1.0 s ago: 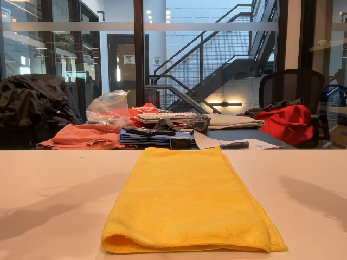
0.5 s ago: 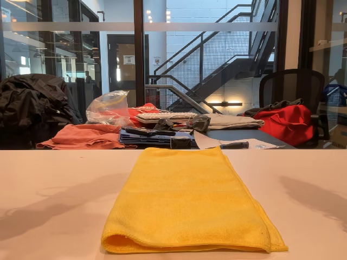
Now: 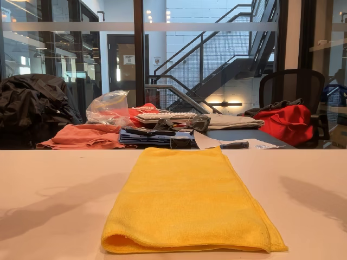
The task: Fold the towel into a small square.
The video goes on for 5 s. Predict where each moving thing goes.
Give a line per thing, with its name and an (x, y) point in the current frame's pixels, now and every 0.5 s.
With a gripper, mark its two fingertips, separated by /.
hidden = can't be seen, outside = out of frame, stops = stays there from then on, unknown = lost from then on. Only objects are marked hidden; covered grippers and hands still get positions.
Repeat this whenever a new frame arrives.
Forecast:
yellow towel: (189, 201) (189, 201) (189, 201) (189, 201) (189, 201) (189, 201) (189, 201) (189, 202) (188, 203) (185, 211) (190, 213)
left gripper: outside outside outside outside outside outside (84, 74)/(95, 63) (87, 191)/(110, 193) (91, 229)/(117, 234) (101, 251)/(111, 254) (112, 189)/(128, 192)
right gripper: outside outside outside outside outside outside (291, 22)/(287, 15) (322, 40)/(315, 30) (331, 39)/(313, 21) (331, 28)/(312, 10) (336, 19)/(335, 3)

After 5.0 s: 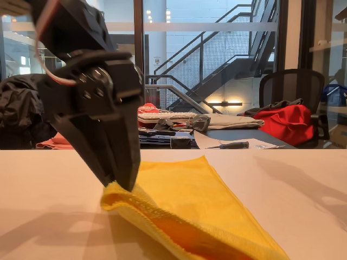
yellow towel: (190, 213) (199, 200) (184, 195) (170, 189) (166, 187) (164, 187) stops
left gripper: (112, 189)/(128, 192) (132, 144)/(142, 142) (124, 150)/(133, 148) (117, 156)/(123, 154) (115, 151)/(129, 144) (113, 143)/(138, 129) (111, 116)/(136, 101) (108, 60)/(120, 50) (101, 22)/(104, 15) (101, 18)/(103, 12) (112, 25)/(114, 19)
right gripper: (336, 19)/(335, 3) outside outside outside outside outside (322, 22)/(307, 9) (288, 22)/(277, 10) (263, 19)/(256, 7) (257, 11)/(251, 2) (255, 4)/(250, 0)

